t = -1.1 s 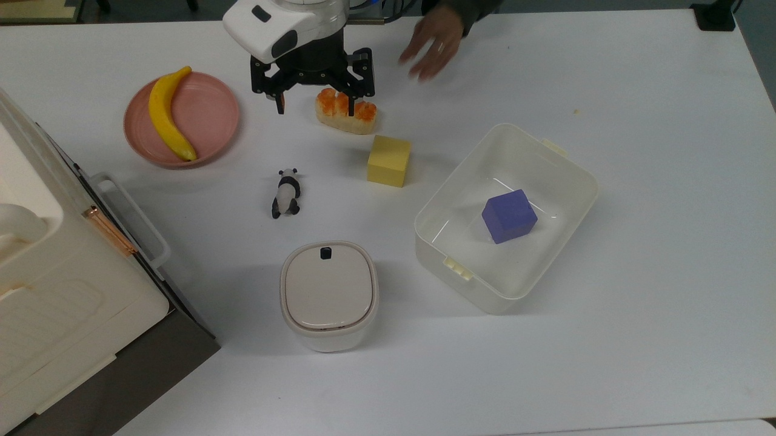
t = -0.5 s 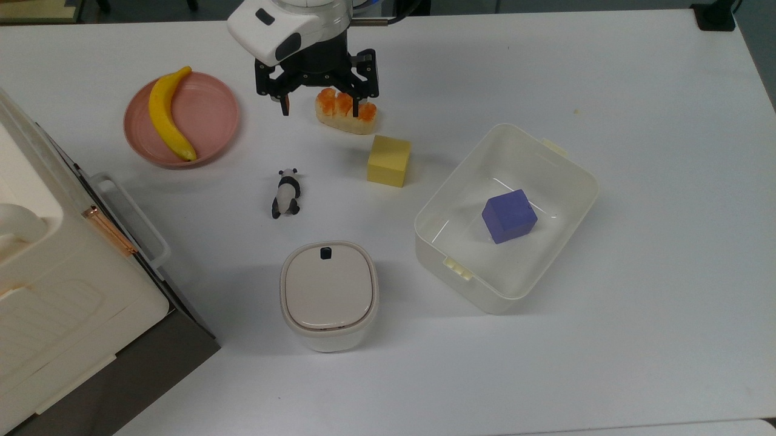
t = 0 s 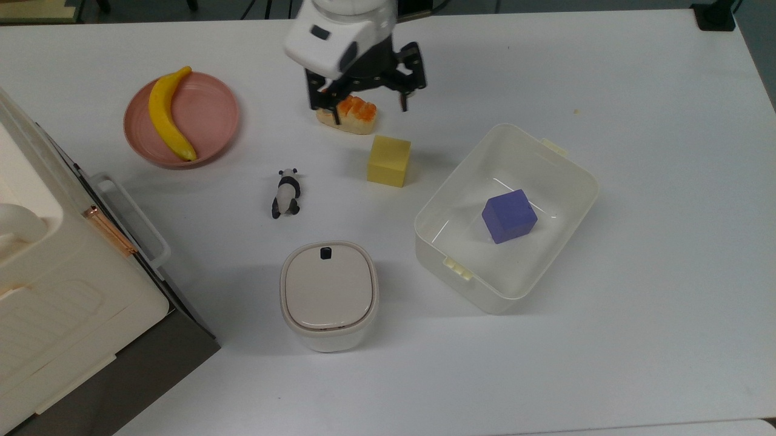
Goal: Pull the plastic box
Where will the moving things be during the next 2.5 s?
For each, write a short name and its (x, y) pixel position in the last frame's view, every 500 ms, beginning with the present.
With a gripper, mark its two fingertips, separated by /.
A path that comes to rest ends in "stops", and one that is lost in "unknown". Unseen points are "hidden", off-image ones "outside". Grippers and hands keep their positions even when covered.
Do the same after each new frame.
translucent plastic box: (506, 218) (506, 218) (506, 218) (501, 215) (481, 203) (473, 199)
purple cube: (509, 216) (509, 216) (509, 216) (505, 213) (487, 202) (480, 198)
gripper: (340, 120)/(401, 109) (419, 184)/(468, 154) (449, 202)/(490, 169) (443, 207)/(481, 174) (416, 185)/(451, 147) (391, 175)/(432, 141)

